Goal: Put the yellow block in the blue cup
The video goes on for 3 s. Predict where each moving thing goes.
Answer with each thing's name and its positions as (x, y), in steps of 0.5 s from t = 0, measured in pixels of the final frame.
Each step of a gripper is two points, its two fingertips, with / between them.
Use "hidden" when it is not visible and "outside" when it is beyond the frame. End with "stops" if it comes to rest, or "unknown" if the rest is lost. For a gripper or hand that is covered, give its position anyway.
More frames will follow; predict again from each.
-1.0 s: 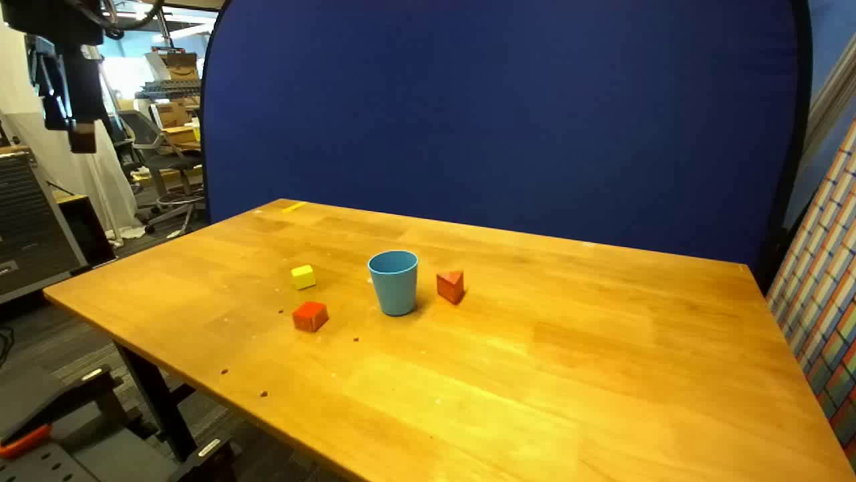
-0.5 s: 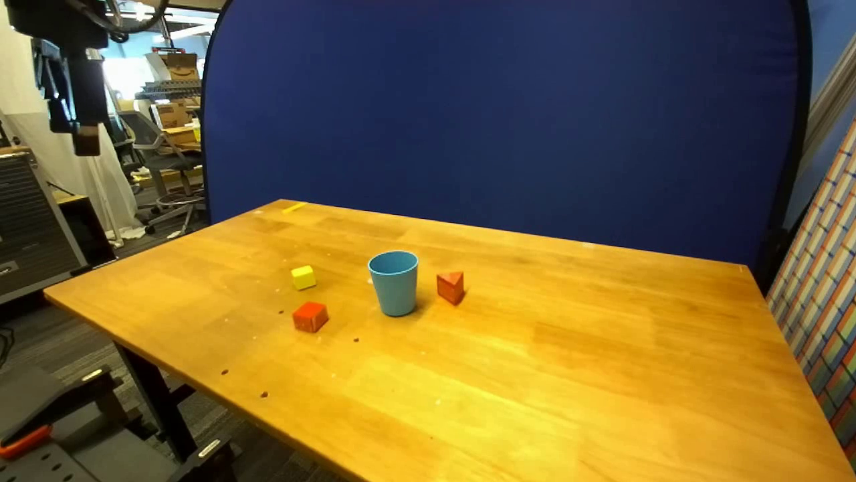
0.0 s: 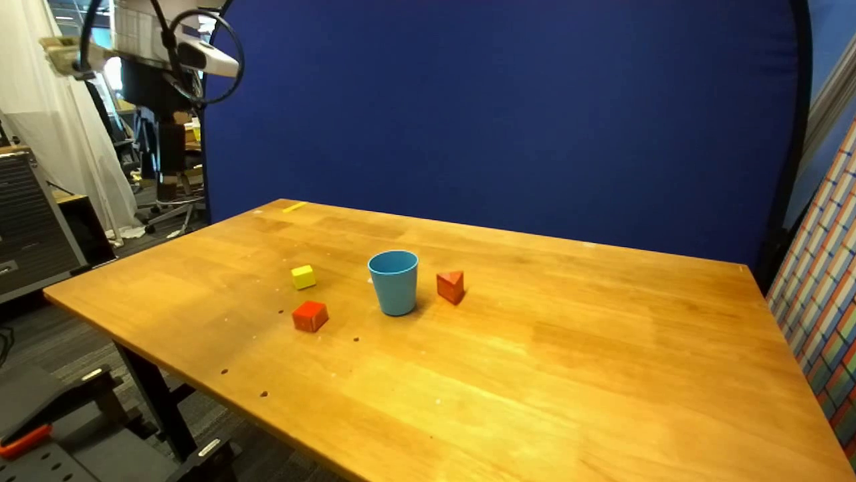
yellow block: (304, 277) (304, 277) (304, 277) (304, 277) (302, 274) (326, 247) (359, 229)
gripper: (168, 200)/(152, 181) (242, 254)/(238, 237) (288, 269)/(288, 254) (295, 285)/(296, 274) (298, 283)/(300, 278) (313, 263)/(319, 259) (355, 233)/(362, 227)

